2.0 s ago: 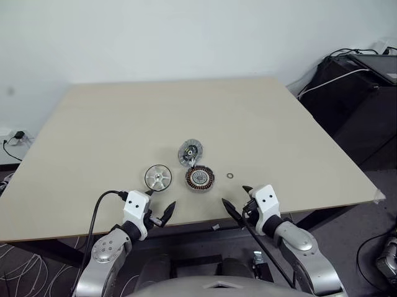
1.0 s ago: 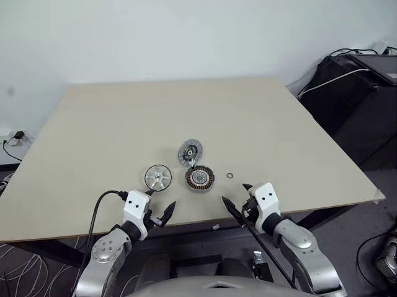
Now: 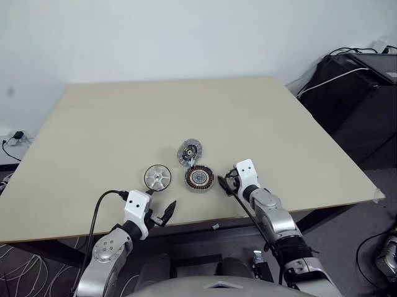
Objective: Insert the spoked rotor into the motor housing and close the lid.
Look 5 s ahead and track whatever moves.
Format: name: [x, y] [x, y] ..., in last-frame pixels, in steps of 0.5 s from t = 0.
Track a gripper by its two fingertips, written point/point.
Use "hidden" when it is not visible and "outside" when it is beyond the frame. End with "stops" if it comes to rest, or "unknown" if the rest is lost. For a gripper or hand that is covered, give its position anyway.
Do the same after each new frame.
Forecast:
right gripper: [218, 176]/[234, 169] [220, 175]/[228, 173] [210, 171]/[216, 166] [207, 164]/[214, 160] [212, 172]/[223, 165] [215, 178]/[231, 171] [215, 173]/[226, 168] [215, 167]/[221, 165] [206, 165]/[213, 161] [199, 172]/[207, 168] [192, 180]/[201, 174]

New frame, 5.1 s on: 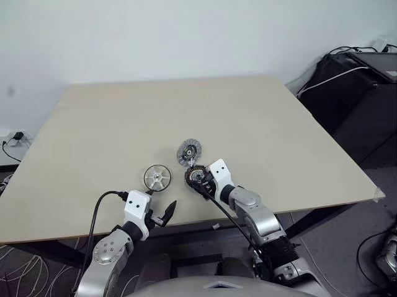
silver spoked rotor: [158, 178] [158, 178] [158, 178] [158, 178] [158, 178] [158, 178] [158, 178] [158, 178] [158, 177] [159, 174] [154, 168]
left gripper: [154, 190]/[177, 200] [155, 190]/[177, 200] [155, 190]/[177, 200] [155, 190]/[177, 200] [155, 190]/[177, 200] [115, 182]/[141, 180] [132, 181]/[151, 178] [140, 181]/[158, 176] [151, 181]/[162, 175] [155, 175]/[159, 170] [144, 169]/[146, 164]
right gripper: [191, 181]/[200, 175] [192, 169]/[195, 165] [195, 177]/[198, 174] [194, 177]/[198, 174] [191, 179]/[197, 174] [213, 170]/[216, 168] [216, 181]/[218, 179] stops

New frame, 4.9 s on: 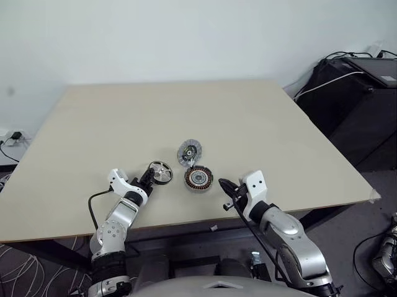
silver spoked rotor: [160, 173] [147, 157] [193, 163] [202, 177] [202, 179] [202, 171] [203, 167] [203, 171] [202, 174] [200, 177] [200, 178]
left gripper: [151, 172]/[153, 167] [135, 159]/[136, 154] [179, 163]/[181, 159] [189, 174]/[191, 171] [190, 176]/[192, 173] [192, 169]/[194, 164] [193, 165]/[196, 160] [194, 168]/[196, 164] [197, 168]/[199, 163] [184, 164]/[188, 161] [171, 173]/[177, 176]
right gripper: [218, 180]/[220, 178] [220, 182]/[221, 180] [220, 182]/[222, 180] [222, 183]/[224, 182] [223, 182]/[225, 181] [223, 182]/[225, 180] [223, 182]/[225, 180] [223, 181]/[225, 180] [223, 181]/[225, 179] [222, 181]/[224, 179] [211, 177]/[213, 175]

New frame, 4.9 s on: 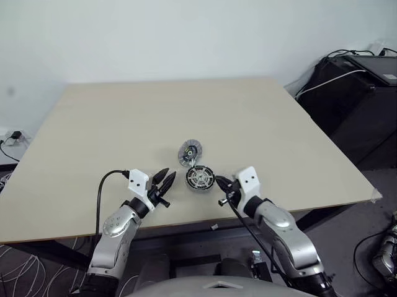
silver spoked rotor: [200, 178] [200, 178] [200, 178] [200, 178] [200, 178] [200, 178] [197, 177] [215, 171] [210, 175] [204, 179] [203, 180]
motor housing with copper coils: [200, 179] [200, 179] [200, 179] [200, 179] [200, 179] [200, 179] [197, 178] [214, 173] [209, 177] [204, 181] [203, 182]
round gray motor lid: [189, 153] [189, 153] [189, 153] [189, 153] [189, 153] [189, 153] [185, 155] [217, 146] [216, 151] [215, 155] [215, 156]
left gripper: [169, 168]/[176, 171] [178, 195]/[180, 196] [179, 194]/[181, 196] [181, 189]/[183, 190] stops
right gripper: [215, 178]/[216, 176] [195, 173]/[198, 170] [195, 176]/[198, 173] [200, 192]/[205, 170] [204, 193]/[209, 172] [203, 192]/[208, 170] [201, 191]/[205, 167] [210, 183]/[221, 163] [194, 176]/[206, 160] [178, 170]/[191, 157] [190, 177]/[196, 164]

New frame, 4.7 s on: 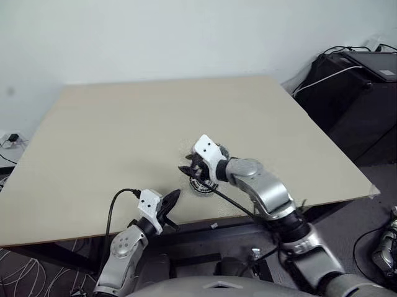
round gray motor lid: [215, 156] [215, 156] [215, 156] [218, 157] [230, 161] [234, 169] [231, 171] [228, 173] hidden [225, 174] [219, 172]
right gripper: [177, 167]/[185, 157] [198, 184]/[203, 169] [214, 196]/[217, 178] [214, 192]/[216, 172] [211, 189]/[216, 169] [201, 186]/[210, 165] [186, 179]/[193, 164] [171, 172]/[177, 162] [194, 163]/[197, 159] [241, 177]/[244, 175] [225, 176]/[227, 174]

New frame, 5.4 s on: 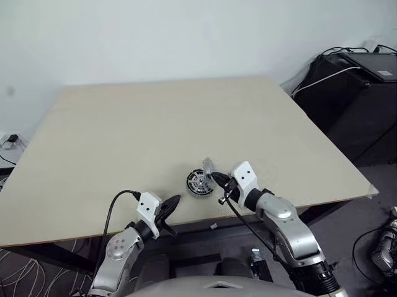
round gray motor lid: [208, 173] [200, 180] [199, 181] stops
left gripper: [179, 194]/[181, 196] [179, 193]/[181, 194] [179, 193]/[181, 194] [178, 193]/[180, 194] [178, 194]/[180, 195] [178, 194]/[180, 195] [178, 194]/[180, 195] [178, 193]/[179, 195] [177, 193]/[179, 194] [177, 193]/[179, 194] [176, 174]/[178, 175]
right gripper: [210, 174]/[213, 172] [197, 181]/[199, 179] [196, 183]/[198, 181] [193, 182]/[204, 170] [193, 183]/[206, 170] [195, 185]/[207, 171] stops

